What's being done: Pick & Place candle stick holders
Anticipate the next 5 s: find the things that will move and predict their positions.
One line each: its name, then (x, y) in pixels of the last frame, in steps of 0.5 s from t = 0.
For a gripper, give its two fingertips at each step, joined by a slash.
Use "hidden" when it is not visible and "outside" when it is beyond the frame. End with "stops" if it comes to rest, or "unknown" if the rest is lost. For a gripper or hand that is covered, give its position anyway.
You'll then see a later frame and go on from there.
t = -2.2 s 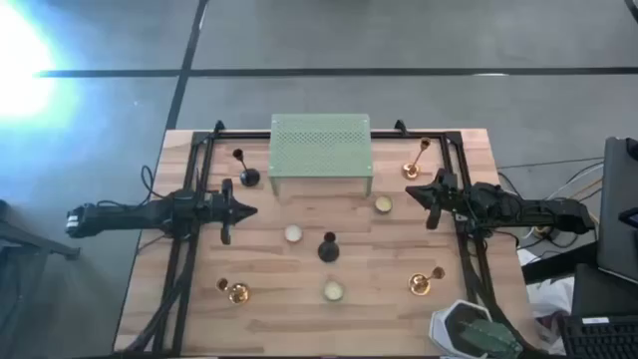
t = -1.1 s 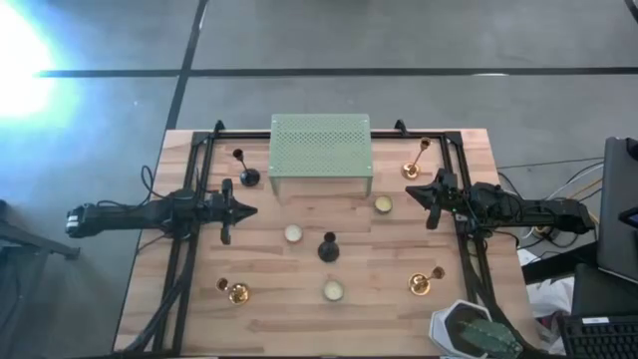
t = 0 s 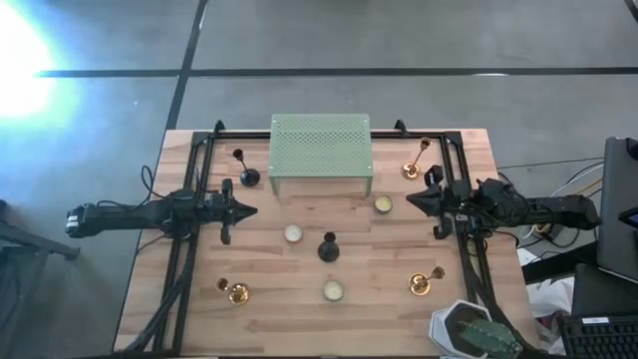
gold candlestick holder: (416, 160) (416, 160) (416, 160) (416, 160) (416, 160) (416, 160) (416, 160) (416, 160) (413, 159) (408, 152) (409, 137)
robot's left gripper: (258, 212)/(258, 214) (258, 208)/(258, 209) (258, 204)/(258, 205) (256, 197)/(257, 198) (253, 187)/(254, 189) stops
robot's right gripper: (404, 198)/(404, 198) (395, 190)/(395, 181) (403, 187)/(406, 180) (416, 183)/(418, 181) (418, 178)/(420, 177) (419, 169)/(427, 167) (416, 164)/(424, 161) (412, 157)/(419, 155) (405, 152)/(412, 150) (404, 146)/(404, 146) (409, 131)/(409, 131)

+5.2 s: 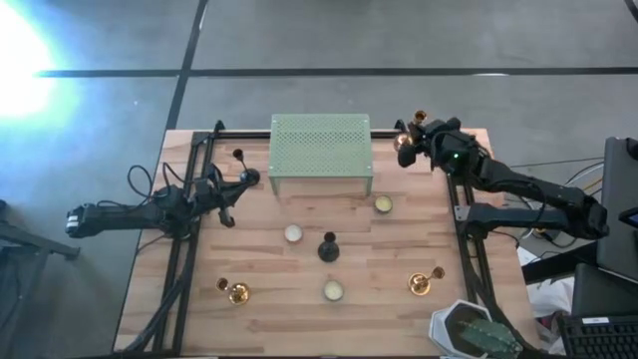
gold candlestick holder: (410, 132) (397, 118) (379, 108) (363, 104) (354, 101) (349, 104) (351, 104) stops
robot's right gripper: (408, 124)/(408, 123) (396, 109)/(396, 108) (374, 100)/(374, 99) (356, 97)/(356, 96) (349, 93)/(349, 92) (345, 96)/(345, 96) (346, 97)/(346, 97) (348, 100)/(348, 100) (348, 100)/(348, 100) (345, 102)/(350, 96) (344, 105)/(352, 93)

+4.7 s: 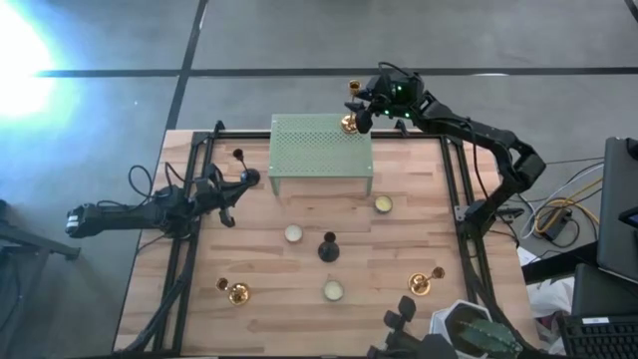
robot's left gripper: (252, 186)/(253, 187) (252, 186)/(253, 187) (252, 186)/(253, 187) (252, 185)/(252, 187) (249, 184)/(250, 185) (227, 218)/(227, 219) (229, 252)/(229, 252) (219, 278)/(219, 278) (219, 283)/(219, 284) (225, 272)/(224, 280) (225, 280)/(222, 289)
robot's right gripper: (344, 104)/(351, 94) (348, 106)/(356, 94) (371, 113)/(378, 102) (400, 141)/(404, 128) (400, 184)/(399, 171) (385, 206)/(383, 193) (383, 202)/(382, 190) (380, 193)/(380, 180) (375, 188)/(375, 176) stops

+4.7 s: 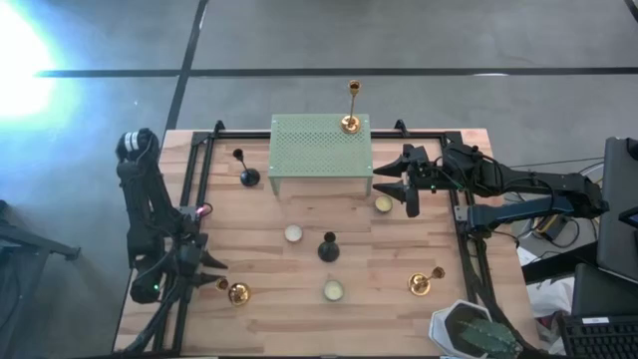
gold candlestick holder: (233, 290) (233, 290) (233, 290) (233, 290) (233, 290) (238, 282) (250, 255) (271, 206) (292, 160) (308, 130) (314, 121)
robot's left gripper: (226, 273)/(223, 282) (224, 283)/(222, 292) (229, 283)/(227, 293) (230, 288)/(227, 298) (232, 289)/(230, 294) (235, 283)/(234, 284) (246, 252)/(246, 254) (272, 198)/(272, 199) (294, 148)/(294, 149) (311, 118)/(311, 119) (315, 104)/(316, 105)
robot's right gripper: (373, 186)/(373, 173) (373, 186)/(373, 173) (374, 182)/(373, 169) (374, 182)/(373, 169) (374, 182)/(373, 169) (374, 182)/(373, 169) (373, 180)/(374, 166) (373, 181)/(374, 166) (373, 177)/(375, 162) (378, 162)/(385, 148) (383, 156)/(392, 144)

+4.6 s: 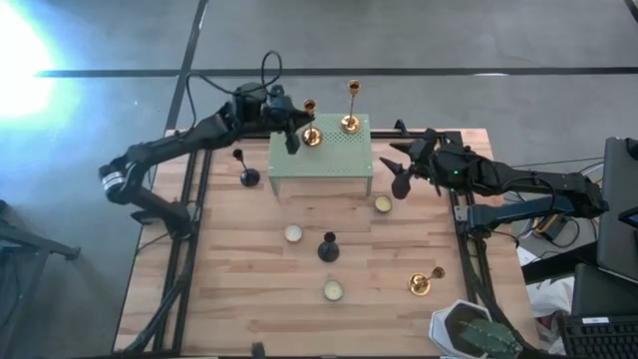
gold candlestick holder: (311, 125) (314, 120) (318, 116) (321, 112) stops
robot's left gripper: (312, 114)/(313, 115) (316, 104)/(316, 105) (323, 101)/(324, 102) (323, 102)/(323, 103) (320, 101)/(321, 102) (320, 101)/(321, 104) (319, 96)/(323, 105) (303, 92)/(309, 103) (278, 109)/(282, 122) (282, 144)/(283, 157) (284, 151)/(284, 162)
robot's right gripper: (381, 158)/(389, 145) (383, 156)/(392, 144) (383, 156)/(392, 144) (383, 156)/(392, 144) (383, 156)/(392, 144) (383, 156)/(392, 144) (383, 156)/(392, 144) (384, 156)/(393, 144) (394, 181)/(398, 167) (419, 213)/(422, 202) (430, 235)/(436, 223)

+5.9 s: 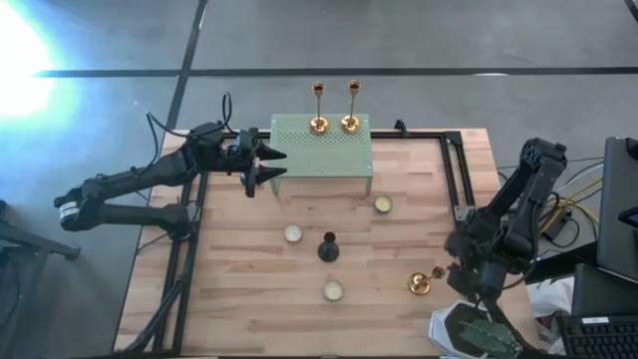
gold candlestick holder: (426, 280) (426, 280) (426, 280) (426, 283) (321, 264) (317, 269) stops
black candlestick holder: (329, 247) (329, 247) (329, 247) (329, 247) (286, 222) (288, 218) (290, 215) (290, 215) hidden hidden (290, 215)
white tealight candle: (293, 233) (293, 233) (293, 233) (293, 233) (267, 221) (266, 221) (265, 220) hidden hidden hidden hidden
robot's left gripper: (285, 154)/(285, 167) (285, 154)/(285, 167) (285, 154)/(285, 167) (285, 154)/(285, 167) (285, 153)/(285, 167) (285, 155)/(285, 168) (276, 173)/(275, 186) (283, 214)/(279, 229) (297, 232)/(293, 246) (303, 249)/(298, 262) (308, 259)/(304, 273)
robot's right gripper: (448, 269)/(453, 256) (442, 286)/(443, 270) (432, 289)/(433, 273) (430, 283)/(430, 277) (427, 276)/(427, 276) (427, 274)/(427, 274) (408, 255)/(408, 255) (396, 213)/(396, 213) (397, 205)/(397, 204) stops

